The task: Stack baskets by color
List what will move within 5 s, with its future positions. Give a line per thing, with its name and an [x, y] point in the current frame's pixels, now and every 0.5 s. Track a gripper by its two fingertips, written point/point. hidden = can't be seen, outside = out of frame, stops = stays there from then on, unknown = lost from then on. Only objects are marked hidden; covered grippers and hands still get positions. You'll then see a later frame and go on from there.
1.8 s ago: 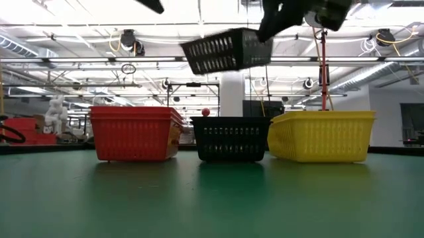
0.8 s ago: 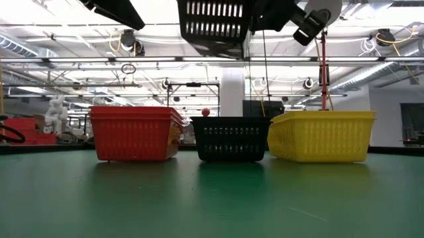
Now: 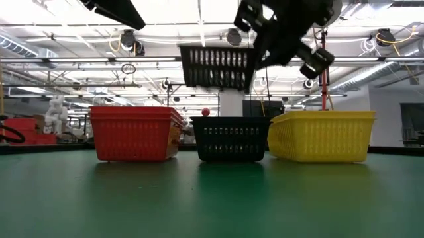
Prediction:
black plastic basket: [218, 68] [225, 97] [227, 106] [228, 113] [230, 125] [231, 134] stops
robot's left gripper: [143, 29]/[146, 28] [145, 26]/[149, 25] [146, 26]/[149, 24] [147, 24]/[150, 23] [152, 22]/[155, 20] [186, 8]/[190, 4] [188, 7]/[192, 1] [189, 6]/[193, 0] [191, 13]/[196, 7] [192, 21]/[197, 16] [193, 22]/[199, 16]
robot's right gripper: [252, 65]/[252, 65] [256, 91]/[256, 91] [260, 96]/[259, 95] [262, 97]/[257, 93] [257, 97]/[252, 93] [265, 42]/[261, 40] [293, 8]/[291, 8] [301, 26]/[301, 27] [295, 37]/[295, 39] [293, 34]/[294, 38] [264, 25]/[266, 27]

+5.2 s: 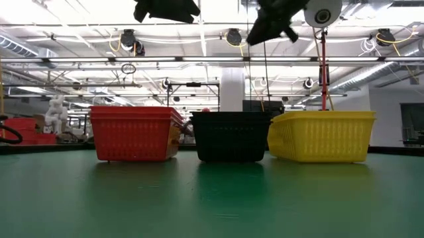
yellow plastic basket: hidden hidden hidden hidden hidden hidden hidden hidden [263, 66] [279, 42] [291, 23]
robot's left gripper: [195, 20]/[200, 14] [192, 29]/[198, 23] [193, 29]/[198, 22] [193, 29]/[198, 23] [193, 29]/[198, 22] [193, 29]/[198, 22] [193, 29]/[198, 22] [193, 29]/[198, 23] [196, 28]/[201, 20] [206, 30]/[211, 23] [196, 40]/[200, 34]
robot's right gripper: [248, 41]/[250, 43] [239, 84]/[244, 87] [243, 118]/[249, 119] [244, 125]/[250, 126] [247, 133]/[250, 133] [246, 132]/[247, 132] [253, 140]/[255, 141] [252, 132]/[252, 132] [277, 78]/[277, 78] [304, 44]/[304, 44] [316, 27]/[316, 28]

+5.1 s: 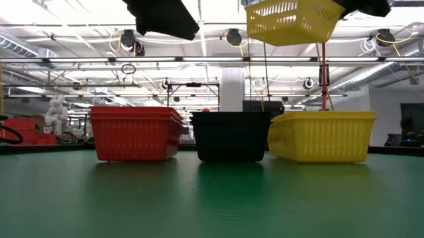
yellow plastic basket: [293, 20] [319, 38] [314, 38] [313, 51] [313, 73] [313, 95] [316, 115] [321, 127] stops
robot's left gripper: [196, 37]/[199, 31] [179, 36]/[180, 29] [173, 27]/[172, 19] [176, 29]/[175, 21] [176, 29]/[176, 20] [179, 24]/[179, 15] [179, 24]/[179, 15] [181, 27]/[182, 18] [183, 29]/[184, 21] [190, 34]/[193, 27] [212, 80]/[217, 78]
robot's right gripper: [321, 25]/[321, 26] [349, 46]/[349, 46] [344, 48]/[344, 49] [338, 57]/[339, 57] [345, 80]/[345, 80] [349, 96]/[350, 96] [347, 104]/[347, 104] [350, 119]/[357, 121] [342, 98]/[350, 102] [331, 63]/[335, 68] [299, 48]/[301, 52]

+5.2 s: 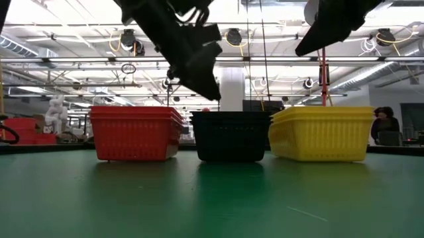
robot's left gripper: [214, 97]/[220, 97] [208, 107]/[212, 108] [204, 116]/[208, 118] [206, 77]/[207, 76] [169, 52]/[169, 52] [153, 59]/[153, 59] [139, 72]/[139, 72] [129, 71]/[128, 71] [117, 62]/[117, 62] [109, 63]/[109, 63] [104, 57]/[104, 57]
robot's right gripper: [295, 53]/[295, 55] [289, 56]/[289, 57] [288, 56]/[289, 56] [290, 56]/[290, 56] [299, 61]/[299, 61] [308, 63]/[308, 63] [316, 63]/[316, 63] [321, 57]/[321, 57] [325, 50]/[325, 50] [330, 50]/[330, 50] [336, 48]/[336, 48]

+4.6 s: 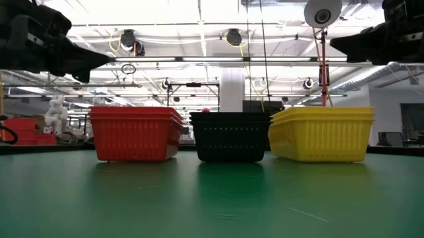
robot's left gripper: [108, 59]/[108, 59] [104, 58]/[104, 58] [104, 56]/[104, 56] [104, 58]/[104, 57] [103, 64]/[103, 64] [102, 67]/[101, 67] stops
robot's right gripper: [331, 50]/[331, 50] [337, 48]/[337, 48] [338, 51]/[338, 51] [334, 57]/[334, 57] stops

